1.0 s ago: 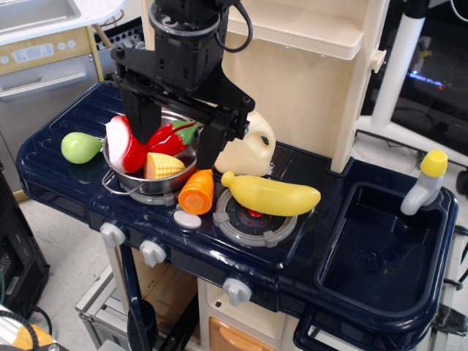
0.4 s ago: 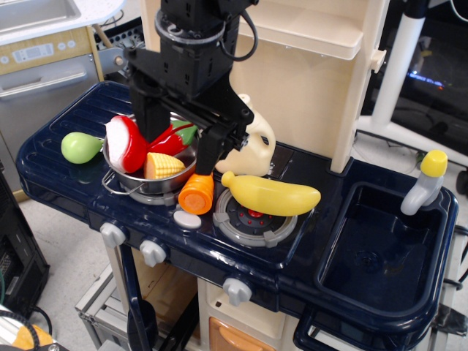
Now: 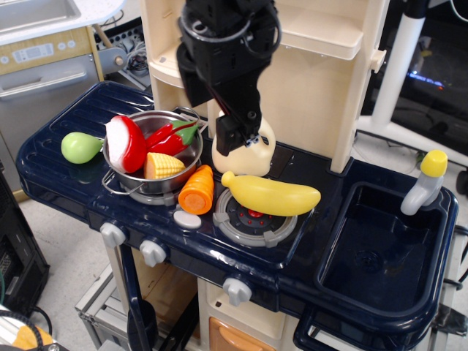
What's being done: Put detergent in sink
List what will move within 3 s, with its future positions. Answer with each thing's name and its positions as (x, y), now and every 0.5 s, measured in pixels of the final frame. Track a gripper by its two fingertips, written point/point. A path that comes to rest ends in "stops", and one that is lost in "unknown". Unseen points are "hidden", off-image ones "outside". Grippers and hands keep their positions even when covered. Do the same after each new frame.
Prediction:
cream detergent jug: (243, 143) (243, 143) (243, 143) (244, 143) (247, 144) (316, 114) (397, 171)
black robot gripper: (197, 105)/(224, 153) (219, 98)/(223, 144) (230, 95)/(224, 140) (240, 118)/(237, 149) (247, 126)/(246, 154) (311, 91)/(338, 123) (387, 149)/(428, 178)

